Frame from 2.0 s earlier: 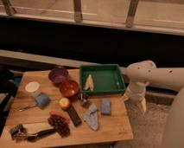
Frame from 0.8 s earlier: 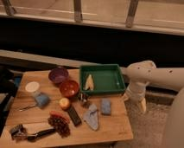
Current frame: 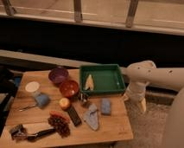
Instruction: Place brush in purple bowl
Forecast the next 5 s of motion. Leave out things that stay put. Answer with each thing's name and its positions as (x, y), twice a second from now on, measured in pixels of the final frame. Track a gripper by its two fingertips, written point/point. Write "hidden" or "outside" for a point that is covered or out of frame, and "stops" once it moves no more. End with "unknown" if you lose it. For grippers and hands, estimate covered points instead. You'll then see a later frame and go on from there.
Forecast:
robot's right gripper: (122, 101)/(143, 111) (120, 100)/(141, 109) (102, 96)/(122, 101) (81, 97)/(102, 97) (72, 102)/(93, 99) (69, 102)/(90, 99) (51, 101)/(72, 95) (32, 107)/(53, 97) (27, 111)/(48, 99) (20, 116)/(42, 102) (8, 124)/(30, 107)

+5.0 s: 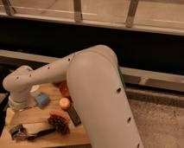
robot's right gripper: (8, 124)/(30, 107) (4, 126)/(26, 109) (4, 131)/(26, 112) (4, 141)/(27, 121) (5, 142)/(27, 124) (6, 144)/(28, 126) (9, 146)/(31, 127) (9, 146)/(31, 129) (10, 146)/(33, 129) (14, 146)/(31, 132) (22, 140)/(25, 137)

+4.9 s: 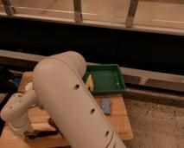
black-handled brush: (34, 133) (34, 134) (40, 122) (50, 112) (60, 103) (62, 101) (65, 93) (67, 82) (65, 79) stops
robot's right gripper: (20, 141)/(27, 135) (23, 138)/(25, 137) (30, 122)/(31, 122) (41, 111)/(42, 110) (53, 99)/(54, 98) (54, 97)/(56, 97) (57, 91)/(58, 91) (60, 77)/(61, 77) (57, 75)/(58, 75) stops

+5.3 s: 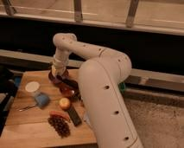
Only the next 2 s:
robot's right gripper: (56, 75)/(57, 75) (57, 80)/(59, 79) (52, 79)/(63, 77) (48, 78)/(64, 74) (47, 75)/(64, 69)

